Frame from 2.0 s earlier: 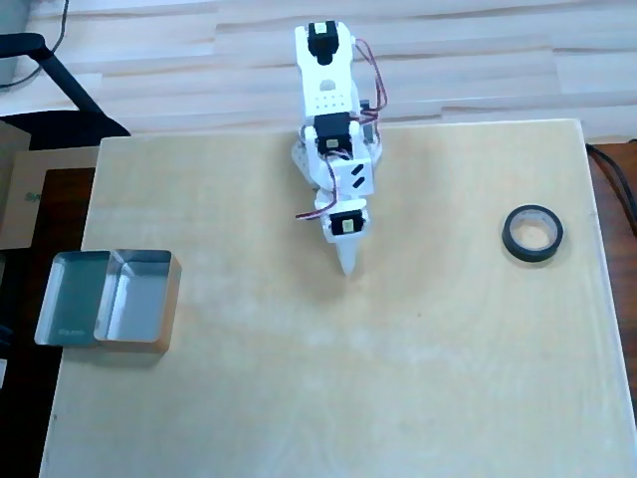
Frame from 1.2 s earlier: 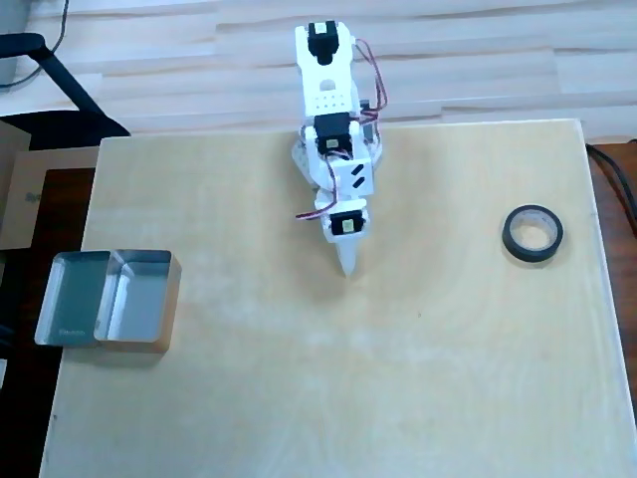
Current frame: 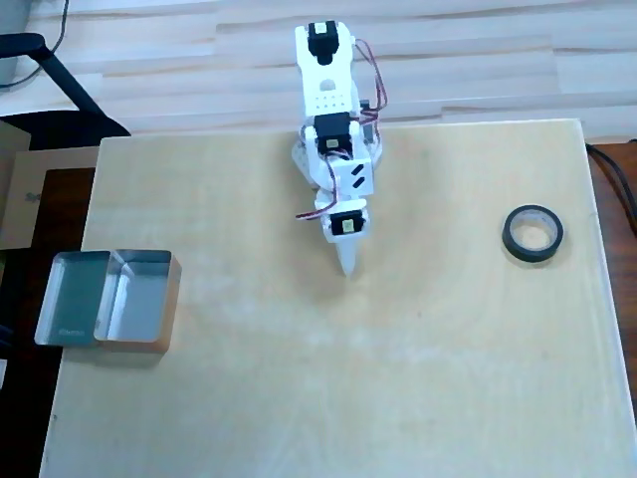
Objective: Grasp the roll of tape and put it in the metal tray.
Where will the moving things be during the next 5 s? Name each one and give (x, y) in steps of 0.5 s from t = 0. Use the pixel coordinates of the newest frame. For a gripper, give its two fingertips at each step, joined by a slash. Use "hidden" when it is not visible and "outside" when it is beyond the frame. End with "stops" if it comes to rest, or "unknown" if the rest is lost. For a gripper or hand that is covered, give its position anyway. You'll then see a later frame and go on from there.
gripper: (349, 272)/(349, 272) (349, 272)/(349, 272) (349, 272)/(349, 272) (349, 272)/(349, 272) (349, 272)/(349, 272) (356, 271)/(356, 271) (380, 192)/(380, 192) (416, 186)/(416, 186) (481, 163)/(481, 163) (529, 174)/(529, 174) (535, 179)/(535, 179)

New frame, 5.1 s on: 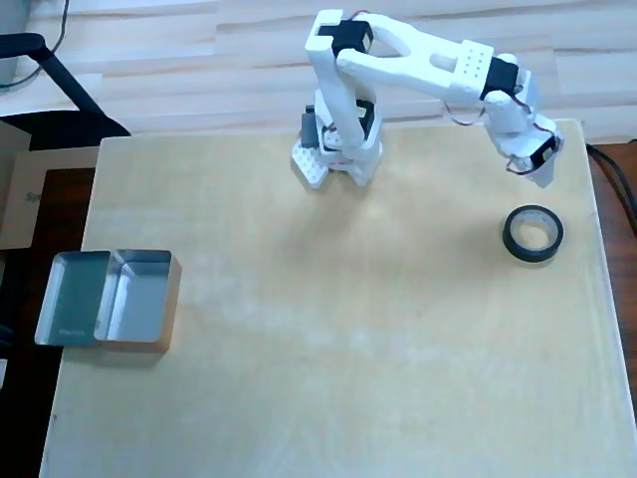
black tape roll: (532, 233) (532, 233) (532, 237) (532, 241) (525, 230) (518, 219) (439, 222) (313, 235) (251, 264) (232, 304) (177, 302)
gripper: (541, 179)/(544, 181) (545, 201)/(559, 214) (544, 210)/(557, 224) (518, 214)/(529, 230) (507, 217)/(517, 233) (503, 215)/(504, 216) (466, 195)/(467, 197) (292, 221)/(291, 222) (264, 285)/(262, 287) (242, 307)/(241, 309) (184, 285)/(182, 286)

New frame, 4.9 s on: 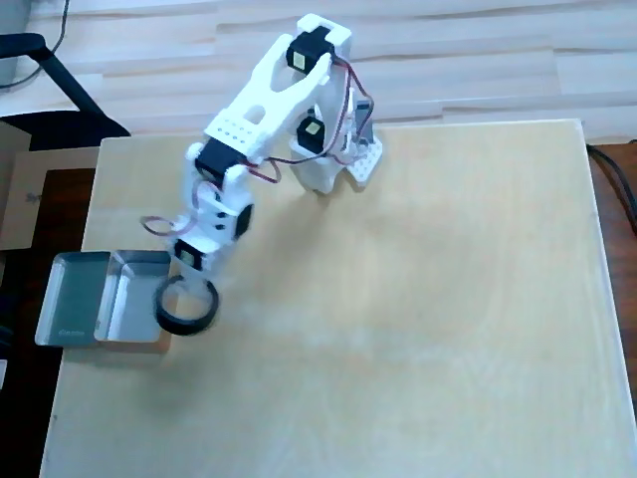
black tape roll: (186, 305) (138, 290) (107, 281) (118, 292) stops
gripper: (212, 296)/(210, 298) (158, 281)/(156, 282) (131, 274)/(128, 274) (135, 274)/(117, 280) (106, 256)/(86, 261) (168, 317)/(155, 325) (335, 344)/(335, 344) (377, 244)/(377, 244) (362, 234)/(362, 234) (360, 248)/(360, 248) (363, 264)/(363, 264)

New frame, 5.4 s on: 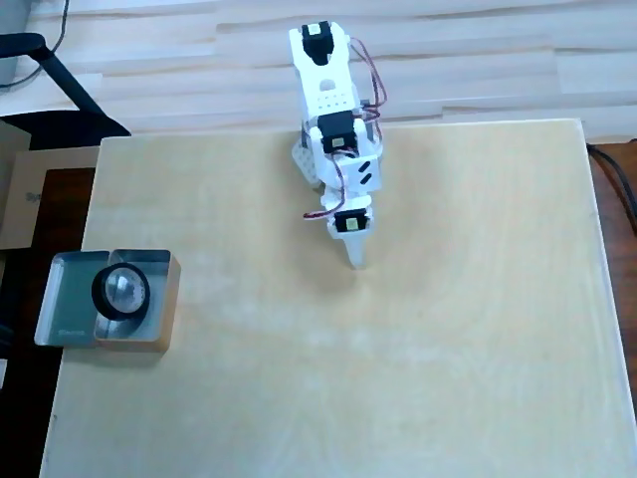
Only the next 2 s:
gripper: (361, 264)/(361, 264) (341, 267)/(341, 267) stops

